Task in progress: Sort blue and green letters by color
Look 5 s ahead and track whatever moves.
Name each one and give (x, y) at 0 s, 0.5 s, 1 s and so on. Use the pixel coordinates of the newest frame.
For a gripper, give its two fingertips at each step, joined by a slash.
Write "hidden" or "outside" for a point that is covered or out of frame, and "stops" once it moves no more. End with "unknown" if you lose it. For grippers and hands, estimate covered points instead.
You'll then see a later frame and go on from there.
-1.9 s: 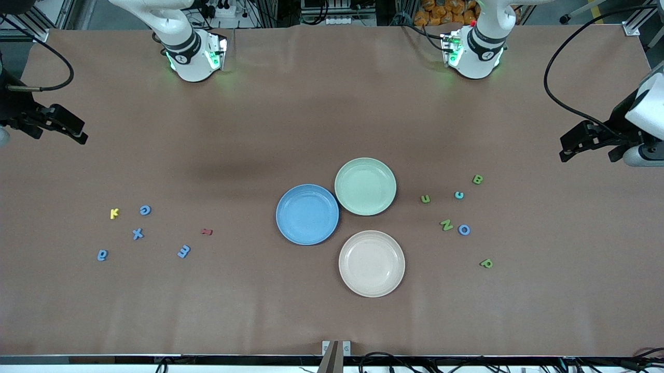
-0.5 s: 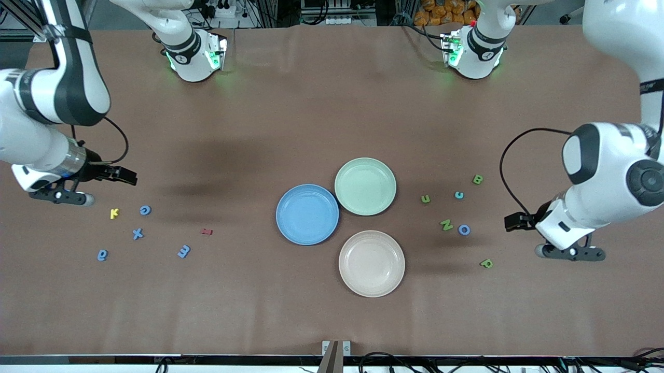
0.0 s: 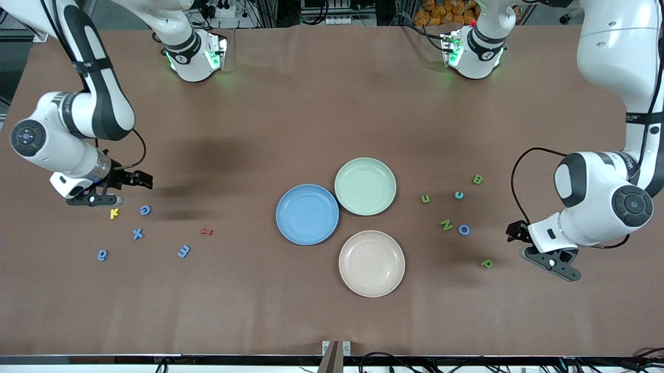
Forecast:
blue letter G: (145, 210) (145, 210) (145, 210) (145, 210) (145, 210) (145, 210) (156, 210) hidden hidden (286, 212) (298, 218)
robot's left gripper: (510, 240)/(541, 255) (506, 248)/(531, 270) (496, 252)/(518, 271) (492, 255)/(512, 273) (484, 254)/(502, 271) (483, 258)/(499, 273) (484, 262)/(494, 271) (482, 266)/(489, 272) (464, 254)/(471, 259) (435, 230)/(443, 234) (398, 208)/(406, 210)
robot's right gripper: (121, 187)/(150, 186) (126, 200)/(152, 197) (127, 211)/(153, 207) (129, 211)/(155, 206) (132, 211)/(158, 206) (138, 211)/(153, 208) (148, 212)/(158, 210) (182, 201)/(192, 202) (225, 203)/(235, 205) (279, 208)/(289, 210) (287, 207)/(304, 212)

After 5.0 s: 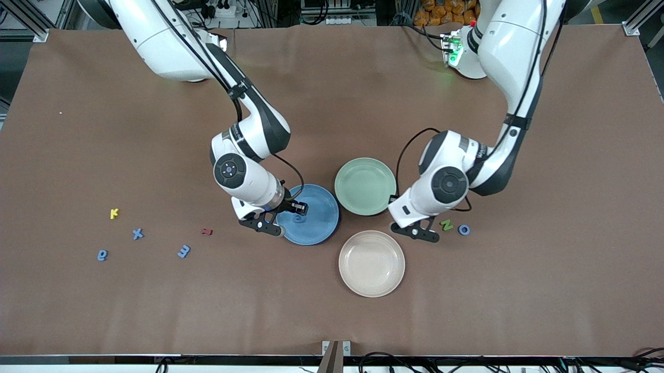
blue letter X: (137, 234) (137, 234) hidden (137, 234) (137, 234) (137, 234) (137, 234) (137, 234) (145, 233) (157, 231) (169, 229)
robot's left gripper: (400, 209)/(408, 211) (371, 199)/(379, 199) (361, 195)/(377, 194) (388, 207)/(417, 201) (410, 209)/(436, 198) (412, 208)/(437, 197) (413, 204)/(436, 197) (415, 201)/(435, 195) (419, 202)/(437, 197) (420, 201)/(434, 197) (423, 201)/(430, 199)
robot's right gripper: (288, 208)/(304, 212) (260, 210)/(286, 218) (195, 225)/(223, 229) (134, 233)/(163, 229) (119, 237)/(146, 229) (121, 241)/(148, 232) (122, 239)/(148, 230) (124, 238)/(151, 230) (133, 236)/(147, 232) (139, 235)/(149, 233) (159, 230)/(169, 229)

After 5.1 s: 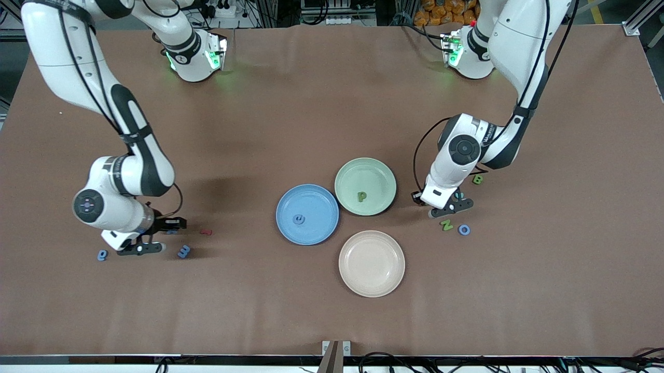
blue letter X: (172, 229) hidden hidden hidden (319, 228) stops
blue letter E: (184, 251) (184, 251) (184, 251) (184, 251) (184, 251) (184, 251) (184, 251) (184, 251) (184, 251) (185, 251) (207, 253)
green letter u: hidden (397, 198) hidden hidden (380, 195) stops
robot's left gripper: (422, 203)/(429, 201) (401, 202)/(408, 200) (365, 193)/(374, 191) (377, 209)/(402, 201) (427, 232)/(453, 224) (431, 233)/(455, 224) (434, 229)/(458, 220) (438, 228)/(459, 220) (438, 228)/(455, 221) (441, 228)/(450, 225) (413, 222)/(422, 218)
robot's right gripper: (170, 229)/(180, 228) (215, 226)/(225, 228) (276, 217)/(285, 222) (289, 210)/(305, 220) (244, 217)/(267, 231) (180, 237)/(203, 251) (162, 245)/(181, 262) (171, 241)/(189, 259) (173, 244)/(191, 262) (179, 251)/(188, 261) (191, 254)/(196, 259)

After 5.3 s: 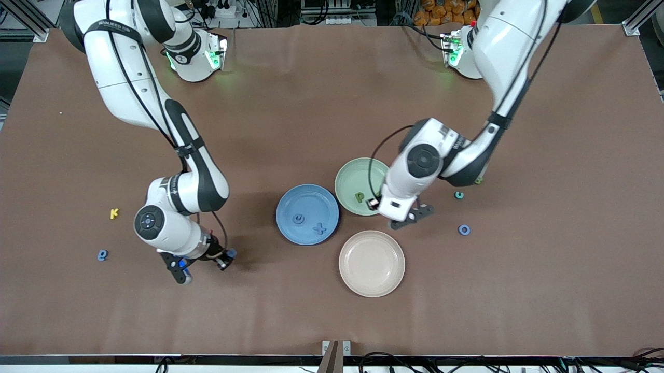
blue letter E: (229, 255) (286, 245) (300, 223) (311, 205) stops
blue lowercase letter g: (102, 255) (102, 255) (102, 255) (102, 255) (102, 255) (102, 255) (102, 255) (102, 255) (107, 255) (117, 255) (128, 256)
robot's left gripper: (378, 207)/(388, 203) (341, 187)/(356, 179) (370, 206)/(395, 194) (427, 204)/(455, 198) (454, 182)/(482, 184) (467, 178)/(492, 185) (469, 176)/(491, 184) (470, 178)/(489, 185) (475, 182)/(483, 185) (459, 193)/(467, 195) (398, 187)/(406, 188)
robot's right gripper: (225, 254)/(229, 260) (285, 244)/(289, 251) (301, 221)/(310, 240) (254, 234)/(265, 259) (168, 246)/(186, 263) (118, 241)/(144, 247) (74, 248)/(102, 248) (80, 254)/(108, 253) (88, 253)/(115, 252) (98, 253)/(107, 253) (124, 252)/(131, 253)

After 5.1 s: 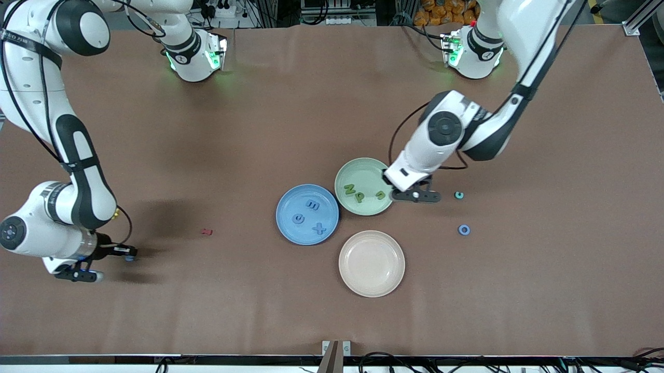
blue lowercase letter g: (129, 256) hidden hidden hidden (313, 234) stops
robot's left gripper: (392, 186)/(400, 187) (361, 190)/(375, 189) (389, 210)/(419, 204) (489, 214)/(525, 205) (551, 175)/(591, 165) (572, 159)/(612, 149) (556, 150)/(595, 141) (555, 149)/(594, 140) (559, 150)/(598, 140) (562, 153)/(601, 143) (565, 152)/(606, 144)
robot's right gripper: (130, 252)/(137, 253) (196, 251)/(202, 254) (264, 227)/(270, 232) (292, 202)/(303, 215) (271, 206)/(291, 224) (235, 209)/(260, 220) (184, 190)/(214, 192) (117, 167)/(149, 165) (90, 160)/(125, 159) (46, 161)/(88, 157) (12, 139)/(59, 136)

